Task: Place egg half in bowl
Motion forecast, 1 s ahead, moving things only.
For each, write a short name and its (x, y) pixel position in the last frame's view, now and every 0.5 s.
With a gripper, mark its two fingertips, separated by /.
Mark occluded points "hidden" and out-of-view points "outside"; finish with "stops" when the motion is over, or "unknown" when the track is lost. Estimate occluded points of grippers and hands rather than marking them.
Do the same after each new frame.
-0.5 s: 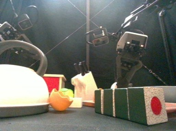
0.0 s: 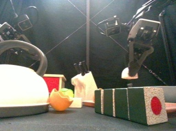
white egg half: (130, 74) (139, 73) hidden
robot's right gripper: (130, 67)/(128, 72) (140, 67)/(140, 71) (144, 74)/(145, 78)

